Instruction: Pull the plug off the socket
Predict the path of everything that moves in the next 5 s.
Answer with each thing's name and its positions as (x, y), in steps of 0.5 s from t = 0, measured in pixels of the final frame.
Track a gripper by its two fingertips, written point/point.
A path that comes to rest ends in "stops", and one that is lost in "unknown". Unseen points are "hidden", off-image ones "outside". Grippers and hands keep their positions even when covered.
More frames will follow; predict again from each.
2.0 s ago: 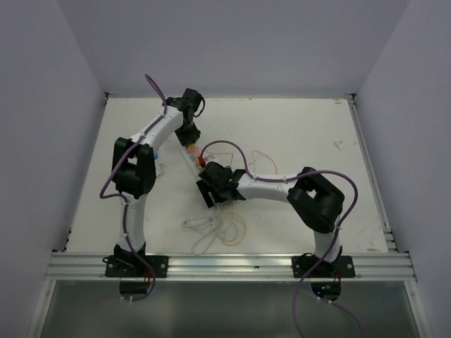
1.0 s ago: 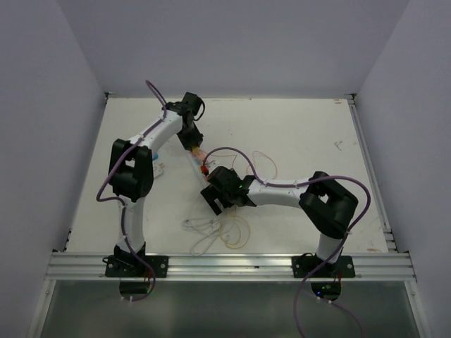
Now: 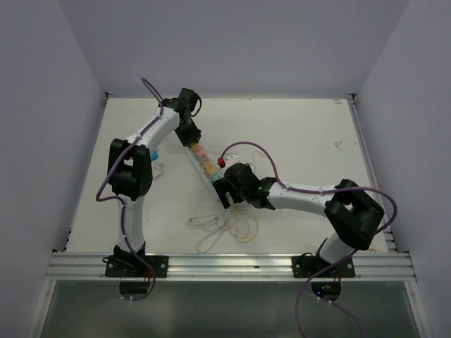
white power strip: (210, 170) (208, 170) (207, 169) (208, 170) (208, 170) (208, 170) (207, 169) (205, 164) (204, 160) (203, 159) (208, 161)
yellow plug adapter: (195, 146) (193, 145) (192, 144) (194, 146) (194, 146) (194, 146) (193, 145) (193, 140) (197, 133) (190, 128) (179, 132)
robot's left gripper: (191, 146)/(197, 142) (191, 144)/(197, 141) (190, 145)/(196, 141) (192, 147)/(197, 143) (192, 147)/(198, 144) (192, 147)/(197, 143) (192, 144)/(197, 141) (191, 143)/(196, 139) (196, 128)/(201, 124) (191, 127)/(196, 123) (169, 137)/(173, 133)
robot's right gripper: (223, 198)/(243, 185) (215, 195)/(234, 182) (214, 193)/(232, 179) (208, 187)/(226, 174) (207, 188)/(224, 175) (207, 186)/(223, 175) (206, 186)/(222, 174) (206, 186)/(222, 175) (204, 183)/(220, 172) (205, 182)/(221, 171) (212, 182)/(227, 172)

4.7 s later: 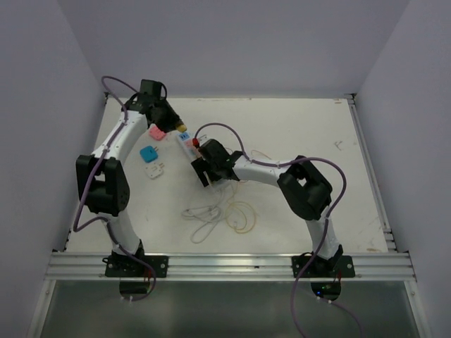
white power strip: (204, 160) (211, 162) (215, 165) (217, 167) (220, 171) (222, 174) stops
yellow plug adapter: (181, 127) (178, 136) (173, 148) (173, 151) stops
salmon pink charger plug: hidden (208, 147) (209, 149) (210, 151) (213, 155) (215, 158) (216, 159) (216, 159) (216, 160) hidden hidden
brownish pink charger plug: hidden (213, 156) (213, 157) (215, 159) (219, 164) (221, 166) hidden hidden hidden (223, 168) hidden
robot's left gripper: (178, 127)/(183, 123) (171, 142)/(175, 138) (170, 148)/(174, 144) (165, 157)/(179, 144) (160, 150)/(177, 136) (177, 147)/(195, 133) (192, 145)/(210, 133) (192, 152)/(211, 141) (195, 156)/(212, 144) stops
robot's right gripper: (207, 182)/(223, 171) (215, 183)/(231, 173) (220, 187)/(236, 176) (222, 188)/(237, 177) (230, 201)/(247, 188) (236, 196)/(254, 181) (237, 185)/(255, 169) (237, 187)/(255, 171) (234, 188)/(252, 171) (211, 168)/(228, 152) (208, 163)/(218, 153)

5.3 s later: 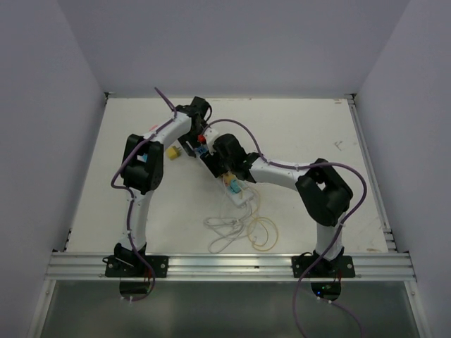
salmon pink charger plug: hidden hidden hidden hidden hidden (212, 144) hidden hidden (282, 156) (284, 159) (284, 160)
robot's right gripper: (211, 166)/(221, 156) (211, 164)/(219, 156) (211, 161)/(215, 157) (211, 161)/(216, 157) (212, 160)/(216, 157) (208, 151)/(214, 148) (213, 142)/(219, 139) (267, 137)/(274, 138) (278, 151)/(283, 154) (283, 152)/(298, 161) (269, 134)/(291, 136)

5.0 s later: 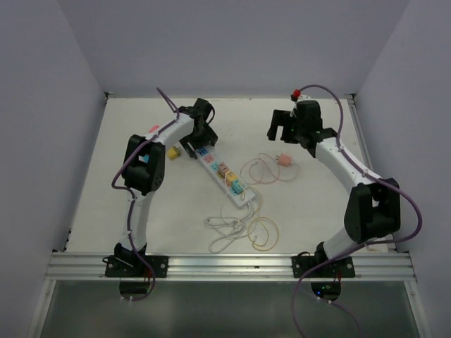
brownish pink charger plug: (223, 169) (223, 169) (223, 169) hidden hidden hidden hidden hidden (294, 162) (289, 166) (287, 170)
robot's left gripper: (197, 158)/(212, 147) (197, 158)/(212, 147) (197, 158)/(212, 147) (197, 158)/(212, 147) (196, 157)/(212, 147) (198, 158)/(214, 147) (198, 158)/(214, 148) (198, 158)/(214, 148) (197, 157)/(213, 147) (192, 155)/(208, 145) (185, 154)/(204, 144)
robot's right gripper: (269, 134)/(290, 135) (228, 159)/(245, 149) (218, 172)/(230, 161) (221, 171)/(225, 168) (220, 171)/(225, 167) (222, 170)/(227, 166) (222, 145)/(228, 142) (269, 141)/(275, 141) (292, 156)/(297, 159) (288, 160)/(292, 163) (281, 161)/(296, 170)

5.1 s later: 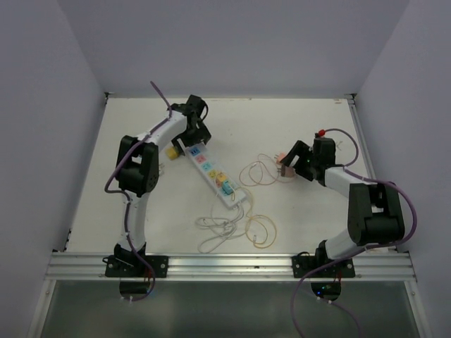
robot's left gripper: (184, 154)/(204, 144) (172, 149)/(194, 139) (178, 164)/(200, 152) (198, 169)/(217, 157) stops
robot's right gripper: (281, 161)/(296, 170) (288, 154)/(307, 162) (285, 157)/(303, 163) (282, 160)/(300, 166) (277, 164)/(296, 168) (255, 167)/(274, 162) (222, 174)/(236, 163) (220, 178)/(225, 173) (217, 178)/(224, 172) (216, 183)/(226, 176) (216, 183)/(228, 174)

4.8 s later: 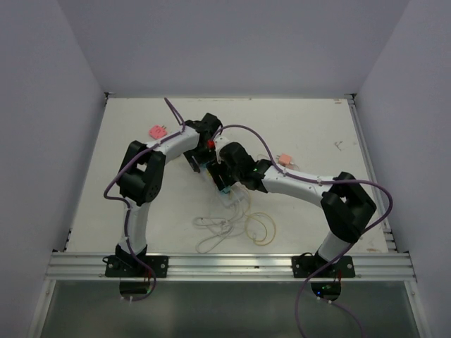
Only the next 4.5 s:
robot's right gripper: (215, 181)/(227, 171) (220, 185)/(228, 180) (222, 185)/(228, 181) (225, 186)/(231, 182) (225, 185)/(231, 181) (219, 185)/(235, 174) (222, 190)/(234, 182) (226, 190)/(232, 186) (226, 189)/(233, 185) (222, 188)/(237, 179)

